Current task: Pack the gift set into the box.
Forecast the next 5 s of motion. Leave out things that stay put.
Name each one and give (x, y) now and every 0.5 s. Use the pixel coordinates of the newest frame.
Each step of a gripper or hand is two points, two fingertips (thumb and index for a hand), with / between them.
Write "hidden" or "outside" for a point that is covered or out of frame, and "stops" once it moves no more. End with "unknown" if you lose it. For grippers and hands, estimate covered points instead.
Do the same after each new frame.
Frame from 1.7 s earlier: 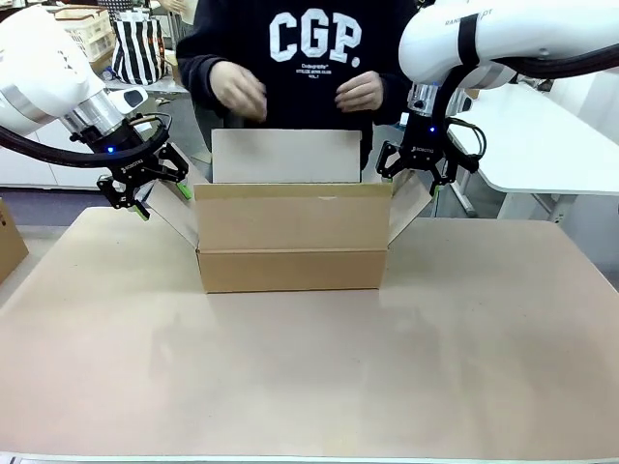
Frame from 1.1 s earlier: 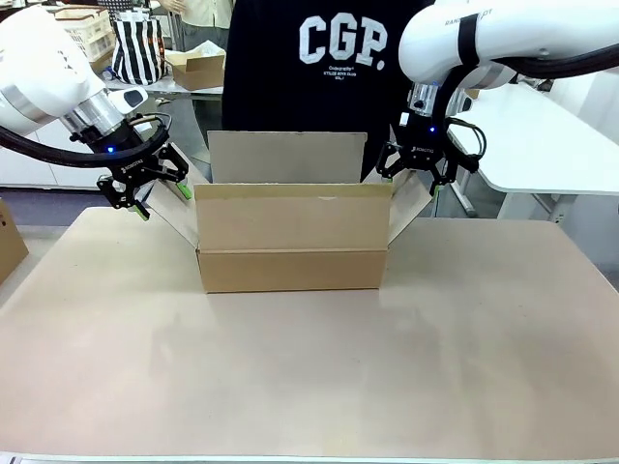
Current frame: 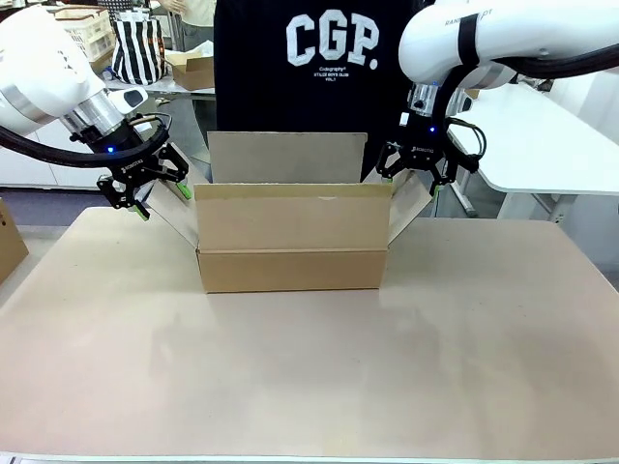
hand on the left: outside outside outside outside outside outside outside (207, 160)/(196, 178) (263, 205)/(260, 224) (240, 190)/(241, 206) (219, 182)/(215, 195)
hand on the right: outside outside outside outside outside (391, 175)/(397, 189) outside (374, 140)/(391, 170) (351, 136)/(372, 164) (332, 154)/(336, 188) (335, 190)/(339, 202)
robot's left gripper: (188, 198)/(148, 217) (188, 198)/(148, 217) (180, 177)/(140, 201) (53, 79)/(51, 141) outside/(13, 153) outside/(21, 148) stops
robot's right gripper: (430, 201)/(388, 195) (430, 201)/(388, 195) (437, 187)/(394, 176) (518, 136)/(489, 88) (550, 145)/(540, 85) (547, 140)/(534, 79) stops

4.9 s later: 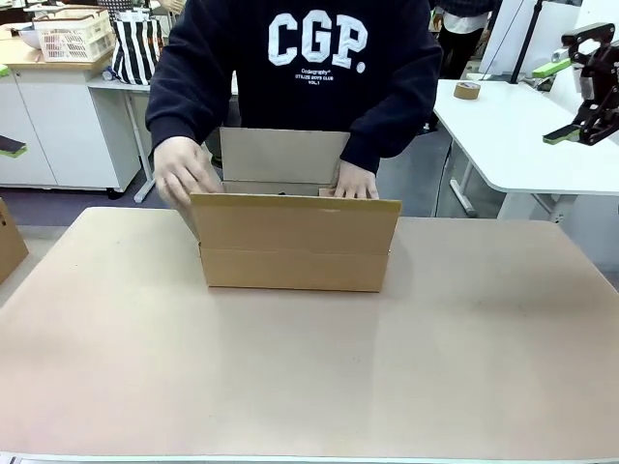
brown cardboard box: (295, 216) (295, 219) (296, 223) (296, 233) (295, 237) (295, 237) (295, 237) (295, 237) (301, 240) (312, 249) (312, 256)
hand on the left: (220, 184)/(215, 196) (219, 176)/(218, 190) (219, 168)/(221, 184) (234, 176)/(221, 186) (257, 171)/(249, 180) (289, 161)/(288, 173) (296, 186)/(300, 201) (306, 209)/(312, 230) (318, 218)/(309, 248) (308, 220)/(286, 246) (283, 206)/(258, 234)
hand on the right: (331, 191)/(337, 203) (351, 182)/(350, 196) (370, 173)/(364, 189) (359, 178)/(369, 190) (332, 183)/(345, 195) (303, 185)/(311, 199) (292, 187)/(298, 199) (267, 192)/(266, 203) (236, 196)/(218, 204) (282, 188)/(271, 197) (326, 203)/(333, 218)

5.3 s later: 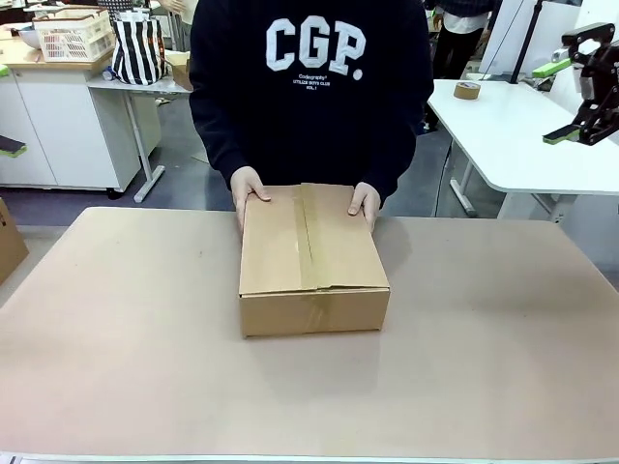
robot's left gripper: outside/(19, 148) outside/(19, 148) outside/(19, 148) outside/(19, 148) outside/(19, 148) outside/(19, 148) outside/(22, 148) (92, 120)/(106, 142) (170, 120)/(186, 107) (169, 120)/(185, 108) (216, 201)/(230, 170)
robot's right gripper: (548, 140)/(535, 80) (548, 140)/(535, 80) (548, 140)/(535, 80) (548, 140)/(535, 80) (548, 140)/(535, 80) (548, 140)/(535, 80) (546, 140)/(533, 80) (462, 117)/(458, 78) (415, 109)/(419, 114) (419, 114)/(425, 122) (344, 147)/(351, 175)

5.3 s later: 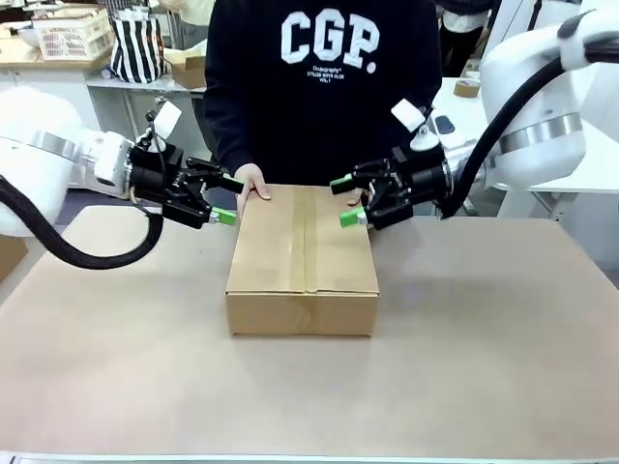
hand on the left: (269, 197)/(241, 218) (270, 198)/(242, 219) (269, 198)/(241, 219) (269, 199)/(241, 220) (269, 199)/(241, 220) (269, 199)/(241, 220) (269, 199)/(241, 220) (269, 199)/(241, 220) (248, 193)/(236, 209) outside (365, 201)/(363, 209)
hand on the right: (350, 203)/(367, 224) (351, 204)/(367, 225) (350, 204)/(367, 225) (351, 205)/(367, 225) (351, 205)/(367, 225) (351, 205)/(367, 225) (351, 205)/(367, 225) (351, 205)/(367, 225) (363, 202)/(372, 218) (372, 190)/(378, 200) (383, 153)/(385, 160)
robot's left gripper: (235, 221)/(243, 189) (245, 231)/(251, 200) (261, 257)/(270, 226) (261, 261)/(269, 230) (264, 256)/(269, 223) stops
robot's right gripper: (331, 191)/(339, 219) (334, 214)/(343, 240) (330, 227)/(329, 252) (337, 233)/(337, 259) (335, 230)/(336, 256) stops

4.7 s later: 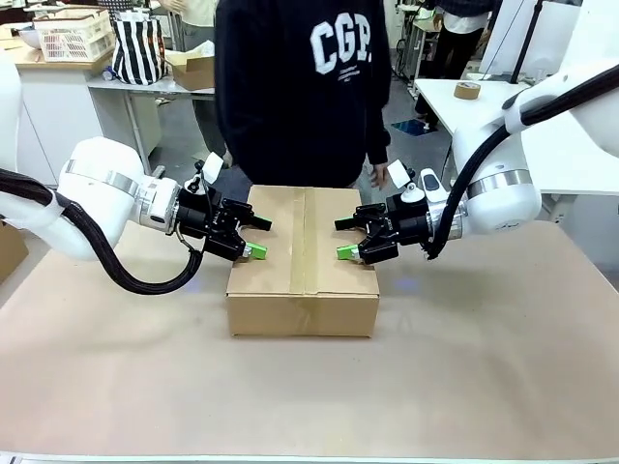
roll of brown packing tape: (467, 91) (467, 91) (467, 91) (467, 89) (455, 68) (373, 74) (358, 110) (355, 123) (347, 125) (343, 124) (341, 120)
hand on the left: outside (365, 201)/(363, 209) (381, 185)/(371, 191) (375, 188)/(362, 192) (372, 163)/(370, 173) (355, 64)/(371, 81) (350, 83)/(345, 97) (344, 96)/(348, 95) (328, 99)/(344, 88) (324, 100)/(339, 92) (320, 98)/(334, 89)
hand on the right: (375, 183)/(380, 189) (389, 133)/(389, 141) (457, 83)/(467, 79) (461, 91)/(468, 87) (452, 63)/(454, 78) (392, 73)/(384, 85) (383, 98)/(375, 113) (354, 93)/(343, 109) (341, 94)/(326, 113) (338, 94)/(322, 114) (336, 92)/(318, 111)

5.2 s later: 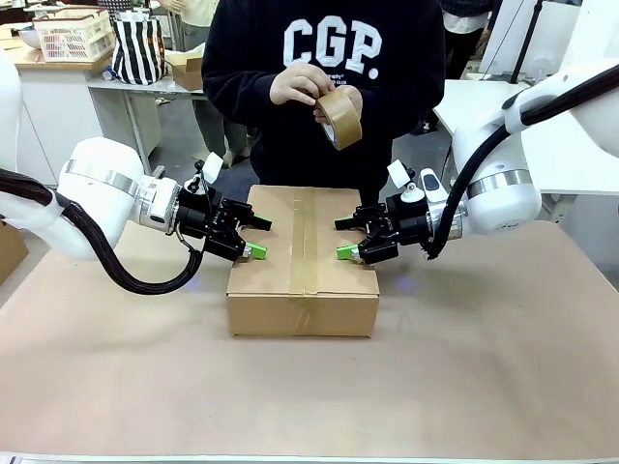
roll of brown packing tape: (339, 119) (339, 121) (317, 132) (310, 153) (308, 176) (306, 198) (306, 203) (307, 202) (307, 204) (305, 192) (303, 178)
hand on the left: (318, 98)/(332, 88) (316, 101)/(329, 92) (315, 103)/(320, 107) (313, 154)/(318, 164) (311, 218)/(317, 232) (310, 282)/(316, 300) (310, 303)/(314, 317) (311, 312)/(310, 322) (322, 304)/(316, 320) (330, 250)/(317, 289) (332, 239)/(317, 275)
hand on the right: (335, 91)/(316, 110) (335, 92)/(316, 114) (316, 101)/(322, 123) (308, 128)/(322, 148) (304, 158)/(321, 176) (300, 188)/(319, 205) (299, 194)/(320, 210) (300, 193)/(320, 210) (302, 188)/(321, 206) (291, 167)/(315, 194) (290, 151)/(313, 176)

